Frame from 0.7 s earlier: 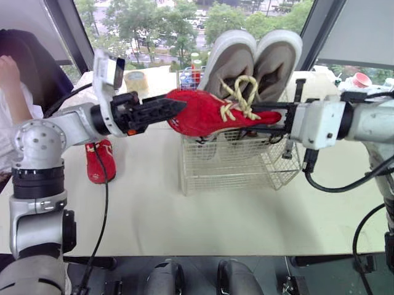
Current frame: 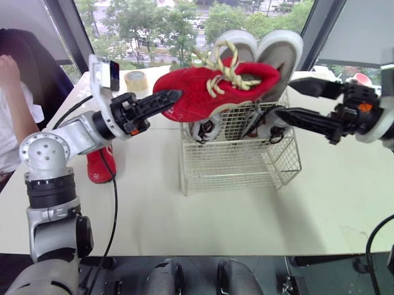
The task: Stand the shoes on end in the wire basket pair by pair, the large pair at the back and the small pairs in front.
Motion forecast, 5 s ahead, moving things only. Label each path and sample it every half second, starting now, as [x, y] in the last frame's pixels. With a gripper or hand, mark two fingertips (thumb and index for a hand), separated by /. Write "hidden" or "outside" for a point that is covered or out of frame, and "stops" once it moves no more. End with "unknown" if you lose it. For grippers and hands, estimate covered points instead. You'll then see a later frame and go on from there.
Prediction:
small red shoe: [214, 90] [223, 90] [232, 90] [242, 95] [261, 123] [279, 151] [283, 150] stops
small red shoe: [100, 158] [100, 158] [100, 158] [100, 158] [100, 158] [100, 158] [100, 158] [97, 159] [98, 157] [144, 136] [190, 114]
left gripper: [183, 92]/[176, 92] [186, 97]/[179, 95] [189, 101]/[181, 97] [191, 108]/[182, 102] [186, 123]/[176, 114] [182, 138]/[170, 125] [172, 146]/[155, 135] [108, 125]/[102, 124] [105, 147]/[98, 144] [150, 127]/[140, 124] [195, 107]/[182, 104]
right gripper: [275, 111]/[288, 84] [260, 106]/[271, 84] [246, 102]/[254, 84] [238, 105]/[244, 91] [253, 141]/[258, 121] [268, 177]/[273, 151] [324, 156]/[329, 122] [269, 152]/[259, 108] [244, 163]/[237, 120] [253, 155]/[250, 115] [262, 146]/[263, 110]

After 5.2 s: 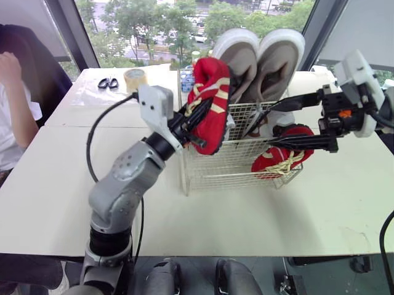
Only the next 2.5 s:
small red shoe: [284, 151] [284, 151] [283, 151] [279, 151] [275, 151] [275, 151]
small red shoe: [209, 106] [217, 117] [225, 137] [225, 149] [219, 153] [218, 152]
left gripper: [212, 100]/[199, 96] [218, 121]/[203, 109] [225, 148]/[213, 136] [237, 162]/[208, 143] [214, 169]/[186, 148] [176, 148]/[151, 124]
right gripper: [266, 143]/[268, 108] [261, 142]/[259, 108] [258, 137]/[256, 104] [252, 135]/[251, 103] [254, 131]/[254, 98] [270, 125]/[276, 94]
human hand: [4, 57]/[12, 53] [5, 59]/[13, 55] [6, 62]/[16, 59] [5, 66]/[14, 63] [2, 68]/[8, 65] [0, 66]/[6, 63]

